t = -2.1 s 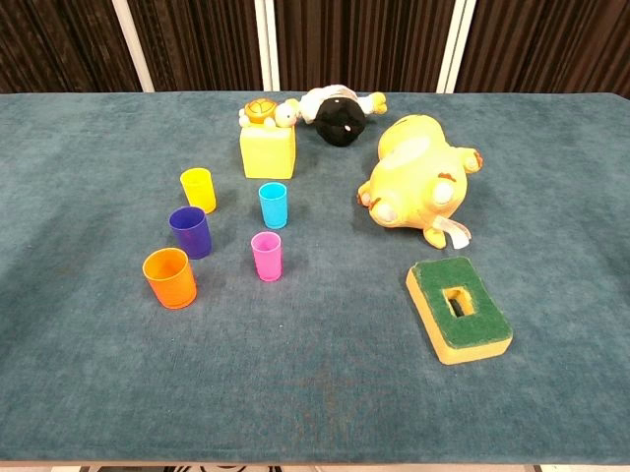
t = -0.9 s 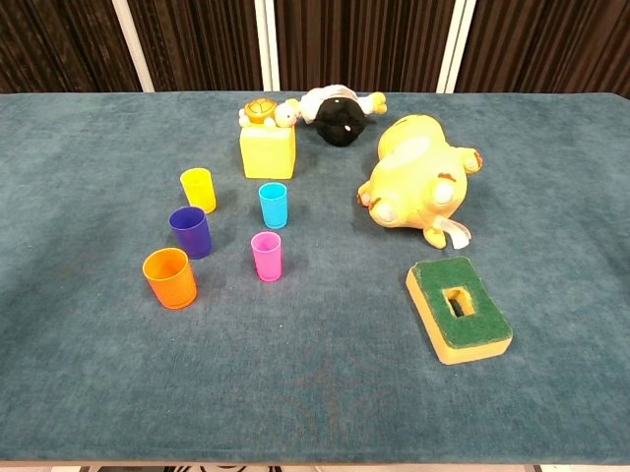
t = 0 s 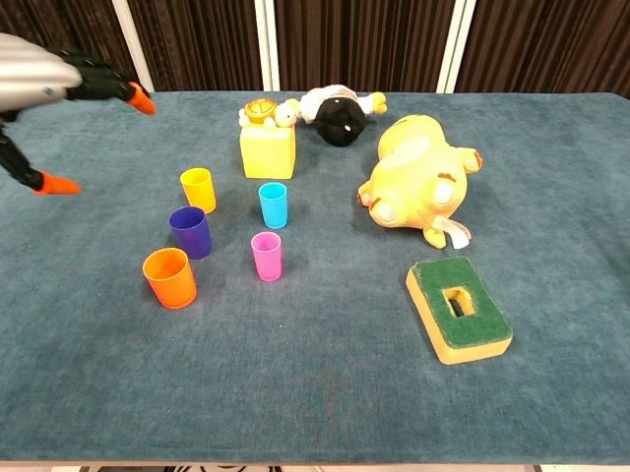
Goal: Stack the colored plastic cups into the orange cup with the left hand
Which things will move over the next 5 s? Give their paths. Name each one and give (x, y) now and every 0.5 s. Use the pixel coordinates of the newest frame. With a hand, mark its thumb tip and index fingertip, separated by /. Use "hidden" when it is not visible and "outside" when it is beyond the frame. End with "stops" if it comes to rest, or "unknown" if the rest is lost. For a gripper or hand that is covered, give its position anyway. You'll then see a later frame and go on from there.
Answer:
dark blue cup: (191, 232) (191, 232) (191, 232) (191, 232) (192, 223) (188, 195) (138, 200) (139, 228) (158, 255) (167, 277) (167, 277)
left robot hand: (78, 189)/(154, 112) (133, 218)/(193, 167) (161, 234)/(207, 198) (178, 234)/(209, 210) (179, 225)/(208, 203) (171, 197)/(203, 172) (116, 202)/(155, 177) (118, 230)/(156, 206) (135, 247)/(184, 217) (139, 231)/(201, 189) (149, 194)/(202, 149)

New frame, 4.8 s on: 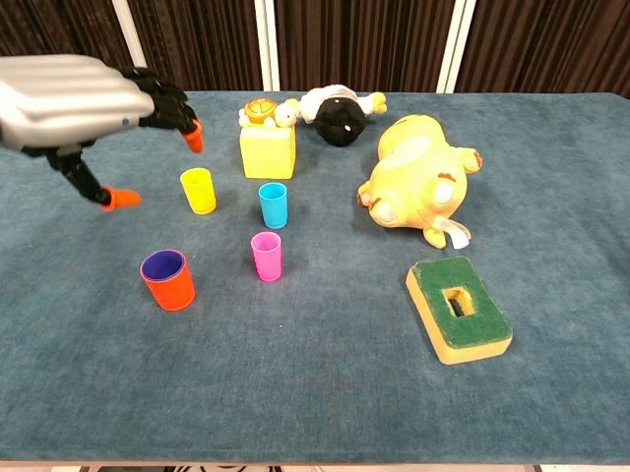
yellow cup: (199, 191) (199, 191) (199, 191) (196, 191) (200, 180) (165, 171) (133, 200) (138, 237) (156, 246) (166, 274) (166, 274)
left robot hand: (139, 199)/(198, 150) (164, 187)/(207, 146) (182, 186)/(211, 156) (185, 194)/(206, 173) (190, 183)/(210, 164) (151, 173)/(179, 153) (114, 203)/(149, 182) (119, 241)/(155, 220) (136, 250)/(174, 229) (144, 241)/(211, 196) (218, 209)/(268, 167)

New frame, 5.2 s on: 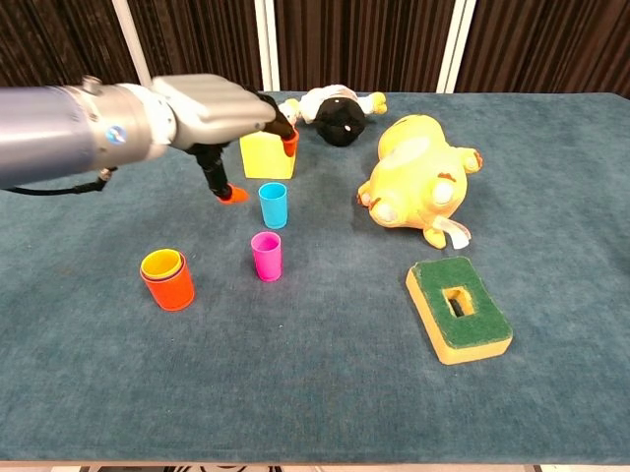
light blue cup: (274, 206) (271, 206) (267, 206) (279, 190) (181, 164) (132, 215) (154, 244) (165, 273) stops
left robot hand: (247, 196)/(290, 155) (259, 207)/(289, 177) (260, 212)/(280, 194) (272, 197)/(291, 177) (167, 171)/(197, 150) (114, 222)/(150, 202) (137, 251)/(171, 232) (151, 246)/(205, 215) (200, 236)/(260, 195) (255, 253)/(302, 217) (255, 263)/(282, 241)

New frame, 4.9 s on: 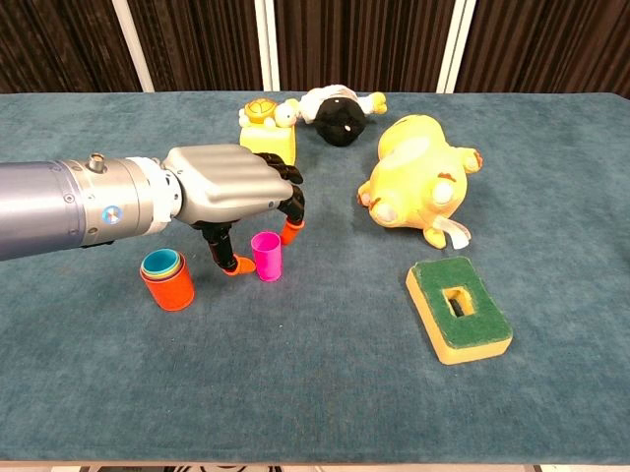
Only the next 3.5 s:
pink cup: (267, 257) (263, 246) (183, 209) (136, 214) (141, 237) (158, 250) (166, 272) (166, 272)
left robot hand: (255, 265)/(283, 243) (254, 251)/(277, 234) (169, 214)/(197, 196) (120, 218)/(152, 200) (125, 241)/(156, 225) (141, 253)/(175, 233) (134, 253)/(194, 214) (118, 200)/(188, 136)

